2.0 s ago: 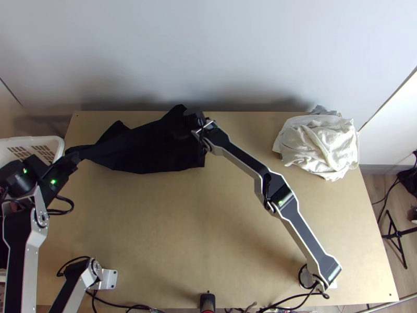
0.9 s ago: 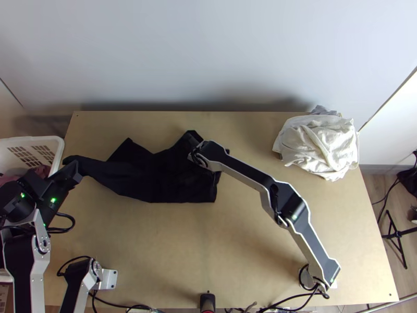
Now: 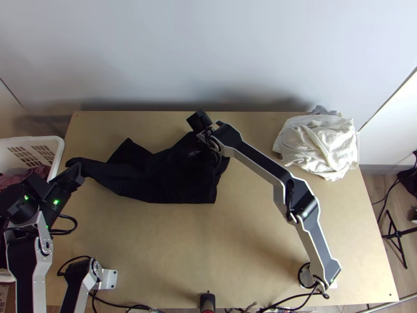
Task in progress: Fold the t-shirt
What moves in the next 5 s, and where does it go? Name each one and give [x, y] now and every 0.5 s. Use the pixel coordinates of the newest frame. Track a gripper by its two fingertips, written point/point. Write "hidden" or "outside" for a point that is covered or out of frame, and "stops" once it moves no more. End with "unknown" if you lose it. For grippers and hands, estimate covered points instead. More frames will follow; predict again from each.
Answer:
black t-shirt: [164, 173] [164, 173] [164, 173] [164, 173] [164, 173] [167, 164] [173, 145] [179, 127] [181, 102] [179, 69] [189, 74]
robot's left gripper: [80, 164]/[81, 164] [79, 164]/[79, 164] [79, 164]/[79, 164] [77, 164]/[78, 164] [77, 163]/[77, 163] [78, 164]/[78, 164] [71, 163]/[71, 163] [51, 135]/[52, 134] [70, 103]/[71, 102] [13, 55]/[14, 55] [40, 39]/[41, 38]
robot's right gripper: [188, 148]/[206, 141] [190, 143]/[207, 136] [197, 142]/[214, 136] [198, 146]/[207, 142] [202, 142]/[204, 141] [202, 127]/[205, 126] [212, 115]/[214, 114] [259, 71]/[260, 71] [329, 37]/[329, 37] outside outside

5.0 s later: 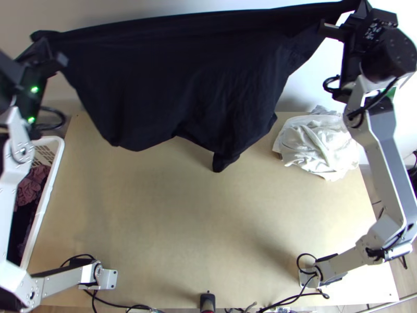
black t-shirt: [189, 74] [194, 61] [197, 52] [206, 82] [196, 119] [199, 144] [202, 170] [202, 188] [202, 192] [200, 187] [199, 181]
robot's left gripper: [40, 39]/[41, 38] [53, 28]/[54, 27] [52, 23]/[52, 23] [78, 69]/[78, 69] [93, 114]/[93, 114] [123, 181]/[124, 181] [138, 229]/[139, 229] [139, 247]/[139, 248] [140, 232]/[140, 232] [118, 198]/[119, 198] [108, 195]/[109, 195]
robot's right gripper: outside outside outside [352, 32]/[352, 32] [296, 100]/[296, 100] [276, 176]/[276, 176] [267, 226]/[267, 226] [261, 256]/[261, 256] [255, 231]/[255, 231] [259, 186]/[260, 186] [274, 168]/[274, 168]

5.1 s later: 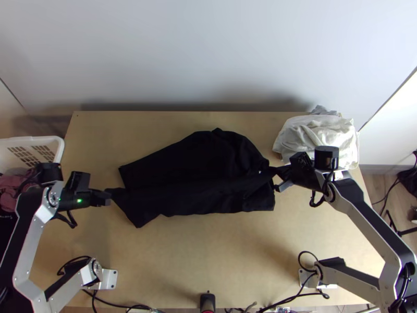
black t-shirt: [199, 180] [199, 181] [203, 182] [202, 187] [201, 192] stops
robot's left gripper: [111, 196]/[111, 197] [119, 203]/[119, 203] [135, 214]/[135, 215] [133, 232]/[143, 252] [124, 218]/[138, 237] [101, 164]/[121, 168] [96, 178]/[114, 176] [110, 180]/[126, 174] [115, 176]/[130, 169] [122, 173]/[137, 166] [125, 173]/[140, 167]
robot's right gripper: [274, 168]/[274, 168] [273, 171]/[273, 171] [259, 220]/[259, 220] [252, 252]/[258, 232] [256, 207]/[271, 188] [247, 178]/[263, 165] [231, 166]/[248, 151] [229, 161]/[247, 147] [228, 151]/[248, 138] [236, 146]/[256, 137] [229, 144]/[247, 138]

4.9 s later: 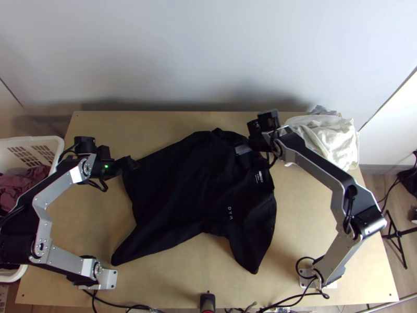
robot's left gripper: [124, 173]/[139, 167] [128, 174]/[143, 168] [127, 174]/[142, 168] [124, 174]/[139, 168] [121, 174]/[137, 168] [120, 174]/[136, 168] [120, 174]/[135, 167] [120, 173]/[135, 166] [124, 171]/[131, 168] [122, 165]/[122, 165] [111, 152]/[111, 152]
robot's right gripper: [231, 144]/[250, 137] [222, 143]/[240, 136] [216, 135]/[234, 129] [214, 131]/[231, 125] [212, 129]/[229, 124] [210, 128]/[226, 123] [210, 127]/[226, 122] [210, 129]/[220, 125] [215, 127]/[215, 127] [221, 118]/[221, 118] [238, 101]/[238, 101]

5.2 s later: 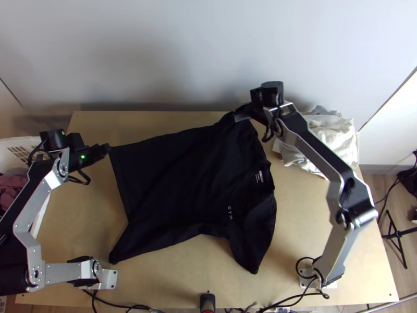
black t-shirt: [196, 189] [197, 192] [199, 198] [200, 202] stops
robot's left gripper: [109, 151]/[109, 151] [111, 158]/[111, 158] [123, 189]/[123, 189] [122, 206]/[122, 206] [120, 213]/[126, 213] [109, 207]/[128, 211] [116, 213]/[134, 217] [118, 221]/[135, 222] [112, 219]/[127, 220] stops
robot's right gripper: [246, 102]/[246, 102] [255, 116]/[255, 116] [262, 152]/[262, 152] [261, 185]/[261, 185] [259, 199]/[259, 199] [254, 208]/[272, 193] [257, 231]/[275, 219] [260, 243]/[277, 232] [262, 266]/[278, 253] [248, 257]/[266, 248] [242, 254]/[259, 246]

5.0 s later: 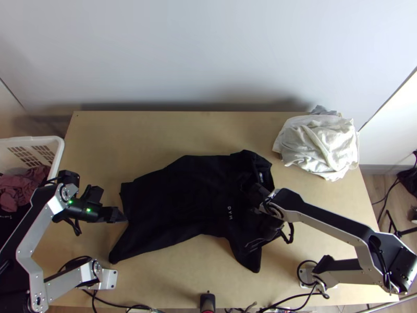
black t-shirt: [199, 203] [199, 203] [198, 202] [197, 196] [195, 186] [197, 178] [198, 175] stops
robot's left gripper: [114, 221]/[127, 221] [120, 233]/[133, 236] [122, 243]/[134, 250] [128, 225]/[130, 226] [126, 200]/[127, 199] [128, 182]/[129, 181] [131, 173]/[132, 172] [136, 173]/[137, 172] [124, 176]/[132, 169] [105, 177]/[114, 166] [108, 189]/[118, 176]
robot's right gripper: [242, 254]/[259, 246] [241, 253]/[258, 245] [235, 246]/[251, 239] [237, 229]/[238, 228] [237, 201]/[237, 201] [244, 181]/[245, 181] [245, 160]/[246, 160] [242, 160]/[243, 160] [246, 164]/[254, 166] [251, 161]/[270, 163] [256, 158]/[276, 158]

